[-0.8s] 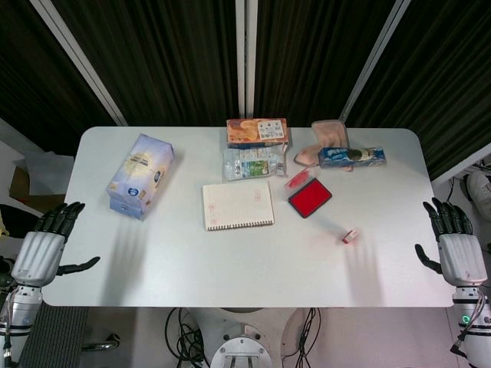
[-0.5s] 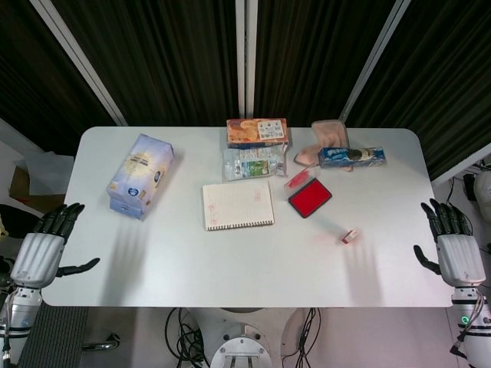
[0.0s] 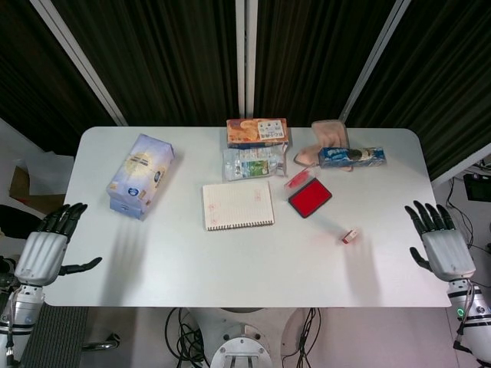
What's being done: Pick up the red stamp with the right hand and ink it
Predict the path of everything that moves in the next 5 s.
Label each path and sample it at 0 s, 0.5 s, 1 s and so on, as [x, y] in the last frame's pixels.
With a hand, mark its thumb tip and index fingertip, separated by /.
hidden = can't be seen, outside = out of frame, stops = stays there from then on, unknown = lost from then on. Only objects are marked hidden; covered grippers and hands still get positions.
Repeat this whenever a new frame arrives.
small red stamp: [350, 236] [350, 236] [350, 236] [350, 236] [350, 236] [350, 236] [350, 236] [350, 237] [350, 237] [348, 232] [340, 216]
white and yellow cloth: hidden hidden [2, 215] hidden hidden [16, 177] [26, 161] [28, 163] [27, 172] [23, 172] [22, 169]
right robot hand: [411, 248]/[405, 206] [387, 245]/[370, 210] [368, 242]/[345, 212] [361, 240]/[341, 214] [359, 240]/[343, 221] [356, 241]/[344, 228] [355, 240]/[345, 230] [355, 240]/[347, 231] [355, 240]/[348, 232] [354, 235]/[348, 228] [345, 219]/[339, 212]
human hand: outside outside outside outside outside outside [15, 156]/[15, 144] [17, 159]/[18, 147] [14, 169]/[17, 156] [11, 169]/[13, 156] [9, 167]/[11, 154]

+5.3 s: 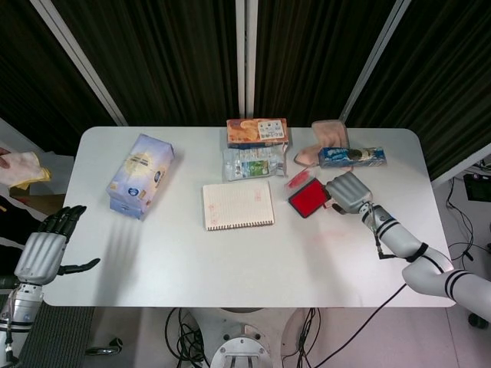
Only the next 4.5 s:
small red stamp: [331, 202] [311, 200] [313, 199] [313, 198] [315, 198] [326, 209] [335, 224] [335, 227] stops
white and yellow cloth: [21, 169] [20, 167] [21, 167] [23, 164] [20, 153] [21, 146] [33, 156] [33, 165] [22, 167] [6, 160]
right robot hand: [334, 205]/[327, 197] [315, 202]/[308, 194] [316, 202]/[309, 193] [315, 200]/[309, 192] [318, 201]/[312, 193] [329, 210]/[323, 203] [339, 225]/[334, 219] [339, 228]/[333, 221] [340, 229]/[332, 221] [341, 231]/[330, 219]
human hand: [8, 167]/[11, 154] [7, 164]/[9, 151] [8, 165]/[11, 152] [10, 161]/[12, 147] [7, 149]/[7, 137] [9, 143]/[8, 132] [23, 153]/[23, 141] [22, 163]/[23, 150] [16, 168]/[18, 154] outside

